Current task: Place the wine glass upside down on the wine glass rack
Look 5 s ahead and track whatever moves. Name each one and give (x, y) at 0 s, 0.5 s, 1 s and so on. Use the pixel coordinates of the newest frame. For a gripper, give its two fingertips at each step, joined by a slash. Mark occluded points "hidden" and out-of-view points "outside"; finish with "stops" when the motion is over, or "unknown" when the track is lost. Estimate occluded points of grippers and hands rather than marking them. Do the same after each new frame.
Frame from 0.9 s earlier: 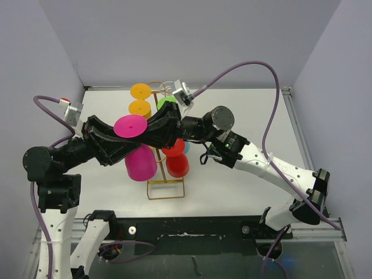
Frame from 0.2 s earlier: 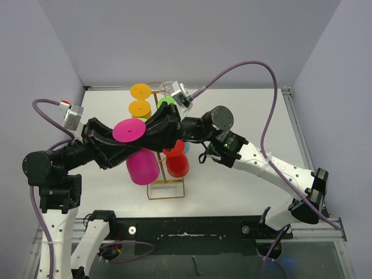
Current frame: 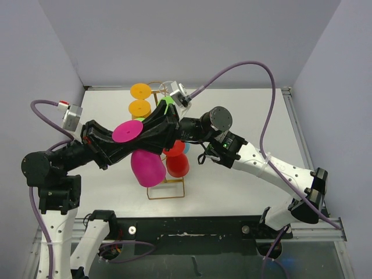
pink wine glass: (141, 156) (140, 152) (123, 139) (106, 146) (116, 151) (126, 155) (132, 157) (135, 160) (138, 161) (140, 161) (143, 161)
robot's left gripper: (140, 140)/(140, 140) (139, 136)/(139, 136) (122, 125)/(122, 125) (103, 132)/(103, 132) (114, 143)/(114, 143) (127, 145)/(127, 145) (133, 147)/(133, 147) (137, 149)/(137, 149) (140, 152)/(140, 152) (139, 151)/(143, 156) (127, 148)/(136, 156)
robot's right gripper: (127, 142)/(126, 135) (127, 138)/(127, 127) (145, 125)/(149, 111) (172, 119)/(181, 108) (191, 124)/(202, 118) (195, 127)/(206, 121) (195, 128)/(206, 122) (195, 128)/(206, 122) (195, 128)/(206, 123) (195, 129)/(206, 123) (199, 131)/(213, 126)

